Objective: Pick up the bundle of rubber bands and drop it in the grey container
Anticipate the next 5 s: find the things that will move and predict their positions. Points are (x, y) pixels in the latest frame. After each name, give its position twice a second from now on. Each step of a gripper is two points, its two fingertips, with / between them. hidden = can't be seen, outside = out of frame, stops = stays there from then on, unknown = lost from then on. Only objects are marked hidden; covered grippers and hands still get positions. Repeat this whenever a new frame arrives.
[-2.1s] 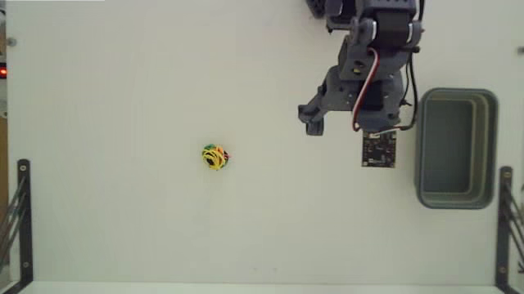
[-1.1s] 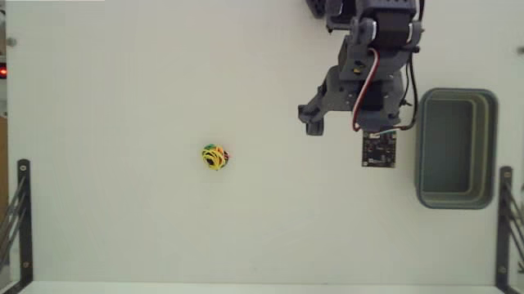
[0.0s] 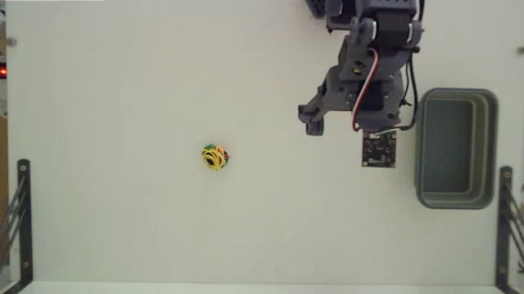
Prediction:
gripper: (356, 126)/(353, 58) (356, 126)/(353, 58) (356, 126)/(353, 58) (356, 126)/(353, 58) (356, 126)/(353, 58) (343, 125)/(347, 58) (324, 122)/(338, 57) (304, 115)/(328, 54) (286, 107)/(319, 51) (275, 100)/(314, 48) (273, 98)/(312, 47)

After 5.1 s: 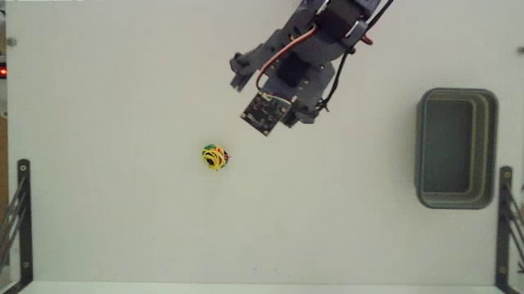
gripper: (271, 97)/(312, 46) (269, 95)/(310, 46) (266, 99)/(308, 49) (248, 123)/(291, 71) (233, 143)/(277, 90) (221, 160)/(264, 107) (211, 173)/(255, 119) (210, 173)/(254, 120) stops

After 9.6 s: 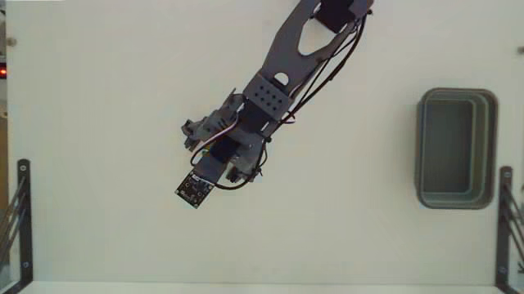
gripper: (211, 172)/(250, 126) (211, 172)/(248, 128) (211, 172)/(246, 130) (211, 173)/(244, 132) (211, 173)/(242, 135) (211, 173)/(240, 137) (210, 173)/(238, 140) (210, 173)/(237, 142) (210, 174)/(234, 145) (210, 174)/(232, 147) (210, 174)/(230, 150)

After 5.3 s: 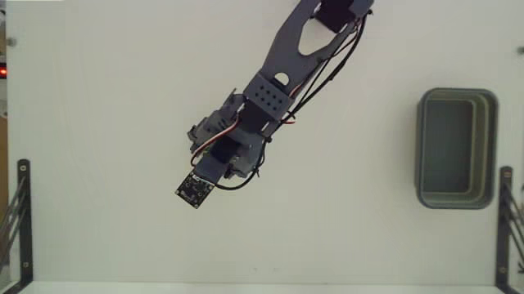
gripper: (210, 174)/(229, 151) (210, 174)/(227, 154) (210, 174)/(225, 156) (209, 174)/(223, 158) (209, 174)/(221, 161) (209, 174)/(220, 161) (210, 174)/(221, 161) (211, 173)/(222, 159) (209, 175)/(221, 161) (208, 176)/(220, 162) (206, 179)/(218, 165)

